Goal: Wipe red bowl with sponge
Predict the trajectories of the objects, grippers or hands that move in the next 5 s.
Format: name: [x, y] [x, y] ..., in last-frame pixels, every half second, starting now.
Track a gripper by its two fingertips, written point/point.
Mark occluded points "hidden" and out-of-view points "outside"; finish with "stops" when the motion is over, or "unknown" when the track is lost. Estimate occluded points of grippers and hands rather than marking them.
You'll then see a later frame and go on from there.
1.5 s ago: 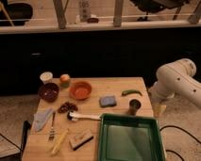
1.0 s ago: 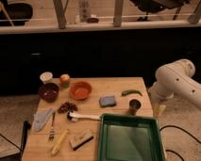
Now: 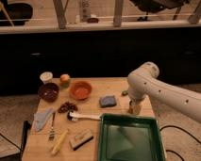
robot's right gripper: [134, 112]/[127, 92] [128, 111]/[120, 91] [124, 110]/[116, 91] [120, 109]/[112, 91] [118, 108]/[110, 90] [117, 108]/[109, 91] [117, 108]/[108, 92] [117, 109]/[107, 93] [116, 109]/[107, 94] stops

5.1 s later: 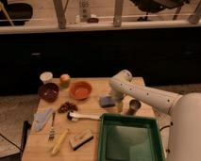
robot's right gripper: [117, 110]/[108, 94] [117, 110]/[108, 94] [118, 110]/[109, 94] [118, 110]/[110, 94] [118, 109]/[110, 94] [118, 109]/[110, 94] [119, 109]/[111, 94] stops

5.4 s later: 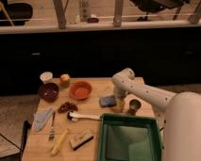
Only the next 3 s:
robot's right gripper: [119, 108]/[112, 93] [119, 108]/[112, 93] [119, 108]/[112, 92] [117, 107]/[109, 92] [114, 106]/[105, 91] [112, 107]/[102, 93] [109, 106]/[103, 96]

